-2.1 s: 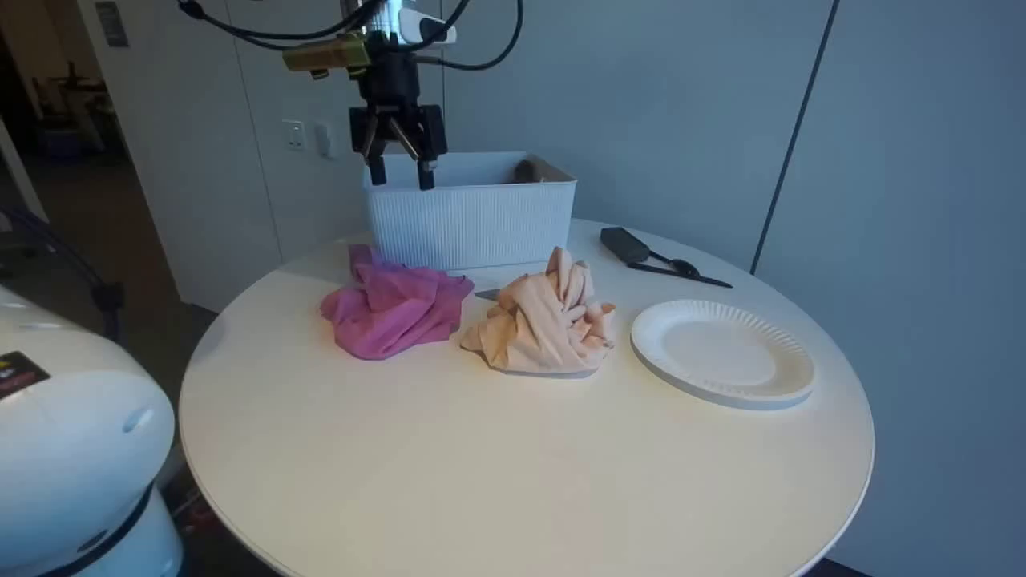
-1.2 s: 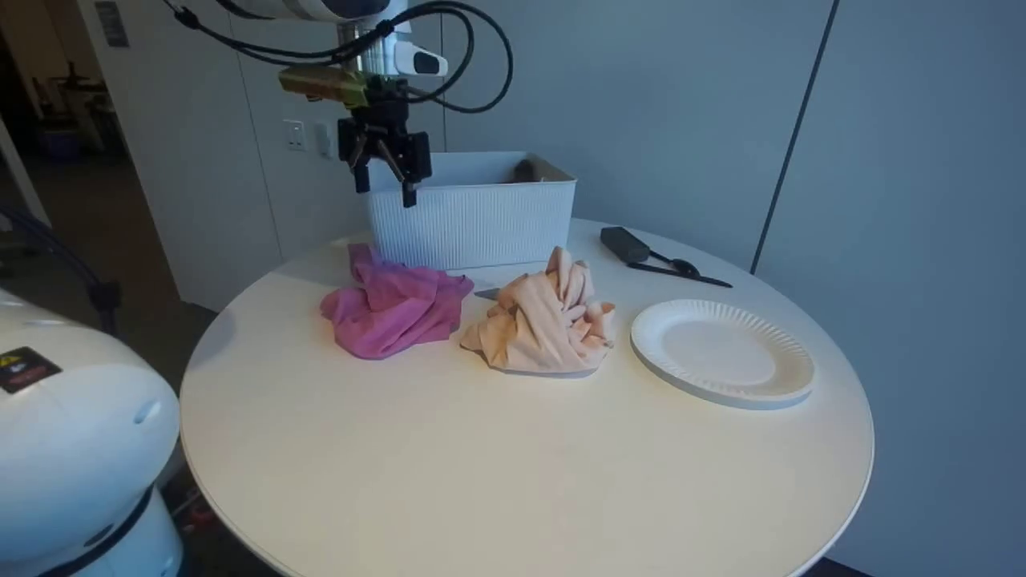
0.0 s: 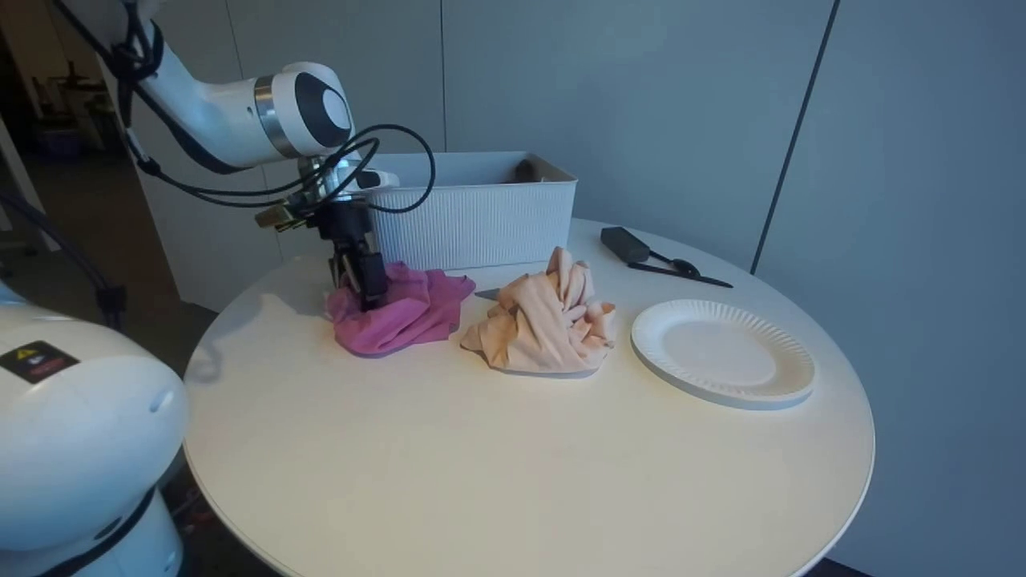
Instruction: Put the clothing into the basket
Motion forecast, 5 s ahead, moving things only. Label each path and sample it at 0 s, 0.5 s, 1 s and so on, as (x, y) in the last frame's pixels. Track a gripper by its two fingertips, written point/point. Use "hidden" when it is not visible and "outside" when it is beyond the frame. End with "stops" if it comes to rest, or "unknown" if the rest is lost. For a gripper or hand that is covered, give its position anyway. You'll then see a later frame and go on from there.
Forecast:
magenta cloth: (398, 306) (393, 305) (356, 293) (404, 248) (416, 206) (426, 164) (430, 159) (430, 167) (429, 178) (426, 187) (422, 191)
gripper: (373, 317)/(366, 316) (367, 301)/(365, 301) (343, 264)/(343, 264) (383, 218)/(384, 219) (437, 118)/(436, 121) (426, 126)/(424, 128) (418, 160)/(415, 161) (424, 140)/(422, 143) (414, 159)/(407, 169) (420, 128)/(401, 163) (426, 99)/(395, 126)

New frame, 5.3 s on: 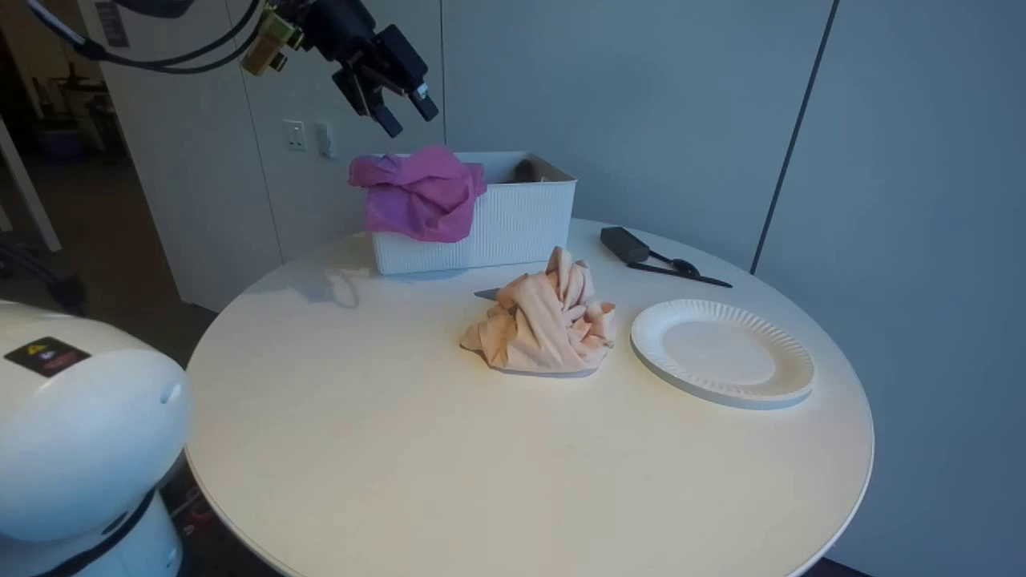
gripper: (435, 117)/(402, 134) (483, 188)/(454, 198) (526, 219)/(505, 228) (530, 275)/(514, 275) (528, 304)/(517, 301) (527, 253)/(525, 254) (537, 211)/(531, 215) (571, 242)/(548, 246) (569, 279)/(546, 272) (564, 294)/(554, 290) (562, 263)/(561, 263)

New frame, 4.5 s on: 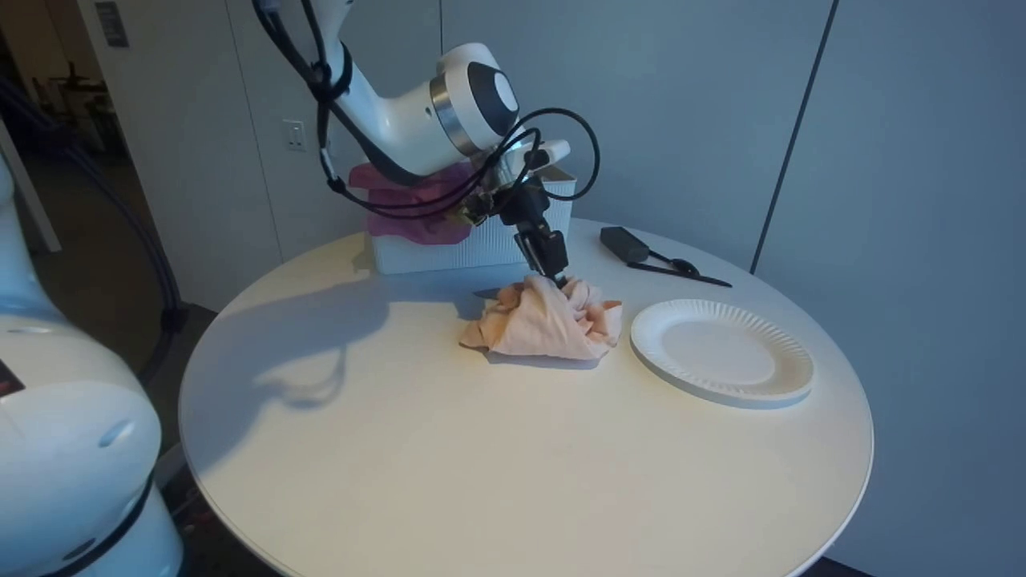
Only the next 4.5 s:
peach cloth: (543, 319) (546, 306) (553, 277) (568, 232) (570, 206) (551, 204) (548, 229) stops
gripper: (564, 293)/(555, 290) (562, 260)/(561, 260) (576, 200)/(575, 201) (591, 84)/(590, 85) (580, 47)/(579, 48) (527, 43)/(525, 44) (507, 89)/(491, 100) (505, 72)/(478, 100) (458, 129)/(442, 153) (419, 191)/(417, 207)

